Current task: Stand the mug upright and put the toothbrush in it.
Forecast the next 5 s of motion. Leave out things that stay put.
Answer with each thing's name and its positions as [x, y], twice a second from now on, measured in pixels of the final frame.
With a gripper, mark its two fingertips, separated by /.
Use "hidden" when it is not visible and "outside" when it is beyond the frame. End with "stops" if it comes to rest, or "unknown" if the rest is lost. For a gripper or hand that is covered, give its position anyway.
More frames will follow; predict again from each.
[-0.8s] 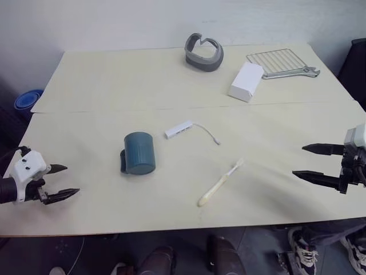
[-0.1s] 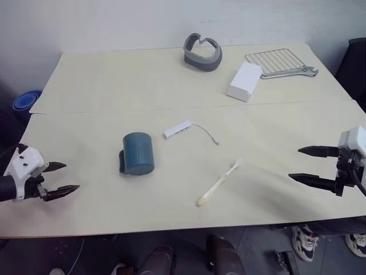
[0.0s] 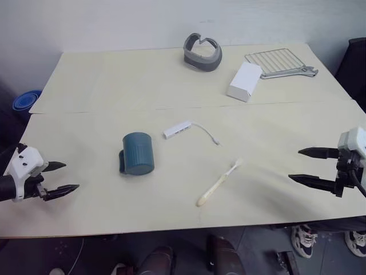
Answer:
blue mug: [137, 154] [134, 154] [130, 156] [124, 158] [124, 158] [128, 156] [130, 154] [128, 155] [132, 154] stops
white USB hub with cable: [183, 130] [180, 130] [175, 130] [170, 131] [204, 130] [294, 126] [317, 135] [304, 141] [308, 143] [311, 145] [313, 146]
cream toothbrush: [218, 183] [216, 183] [212, 183] [208, 183] [208, 182] [211, 181] [213, 180] [211, 181] [213, 182] stops
left gripper: [66, 165]/[79, 185] [72, 145]/[84, 166] [101, 130]/[108, 158] [121, 122]/[125, 153] [132, 119]/[136, 151] [158, 125]/[159, 155] [174, 125]/[173, 155] [150, 131]/[152, 159] [125, 153]/[128, 166] [117, 156]/[119, 159] [120, 154]/[121, 159]
right gripper: [297, 152]/[288, 175] [274, 131]/[264, 157] [225, 123]/[213, 140] [196, 127]/[187, 133] [227, 132]/[224, 135] [311, 137]/[311, 141] [323, 152]/[324, 156] [287, 148]/[281, 164] [255, 143]/[251, 172] [244, 144]/[243, 175] [243, 143]/[239, 174]

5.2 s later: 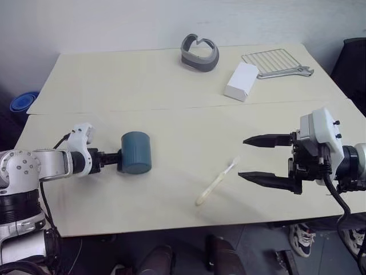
blue mug: [136, 152] [141, 152] [148, 152] [196, 119] [206, 133] [207, 137] [203, 137] [196, 137] stops
white USB hub with cable: [315, 147] [317, 148] [320, 149] [320, 149] [320, 149] [319, 149] [310, 146] [301, 143] stops
cream toothbrush: [217, 182] [218, 183] [219, 183] [219, 183] [219, 183] [219, 183] [215, 182] [210, 182] [217, 162] [230, 130] [211, 98]
left gripper: [122, 154]/[123, 160] [129, 160]/[130, 164] [133, 156]/[134, 161] [180, 114]/[180, 118] [191, 127]/[191, 132] [155, 124]/[165, 139] [154, 126]/[151, 152] [160, 126]/[153, 153] [158, 122]/[153, 149] [154, 117]/[152, 143] [148, 111]/[151, 135]
right gripper: [242, 142]/[237, 173] [241, 138]/[235, 170] [246, 140]/[238, 171] [255, 144]/[241, 170] [263, 146]/[246, 169] [267, 146]/[247, 161] [225, 173]/[218, 174] [207, 169]/[203, 167] [214, 147]/[211, 147] [231, 118]/[229, 120] [213, 88]/[208, 92]

